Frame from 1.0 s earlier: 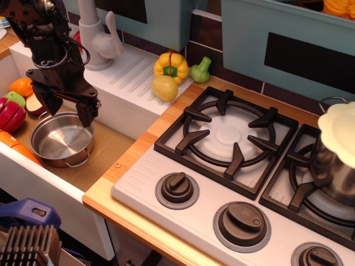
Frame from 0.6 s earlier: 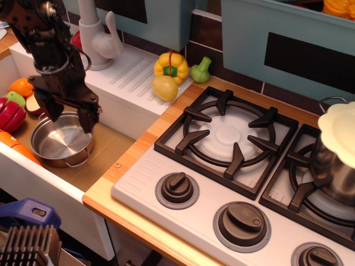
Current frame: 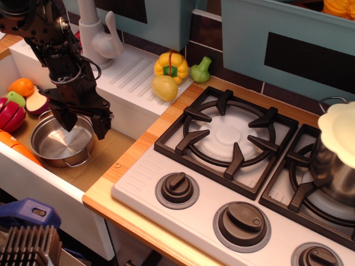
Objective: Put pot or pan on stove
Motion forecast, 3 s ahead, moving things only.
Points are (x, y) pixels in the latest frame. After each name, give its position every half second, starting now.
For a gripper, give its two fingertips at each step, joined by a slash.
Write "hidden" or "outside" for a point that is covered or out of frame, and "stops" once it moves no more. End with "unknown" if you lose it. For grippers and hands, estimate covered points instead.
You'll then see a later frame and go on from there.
small steel pot: (63, 140) (63, 140) (63, 140) (69, 138) (78, 130) (102, 115) (125, 100)
black robot gripper: (68, 131)/(101, 139) (73, 139)/(102, 147) (77, 149)/(95, 154) (89, 147)/(100, 150) (105, 141)/(110, 144) (131, 129)/(136, 131) (156, 116)/(163, 119)

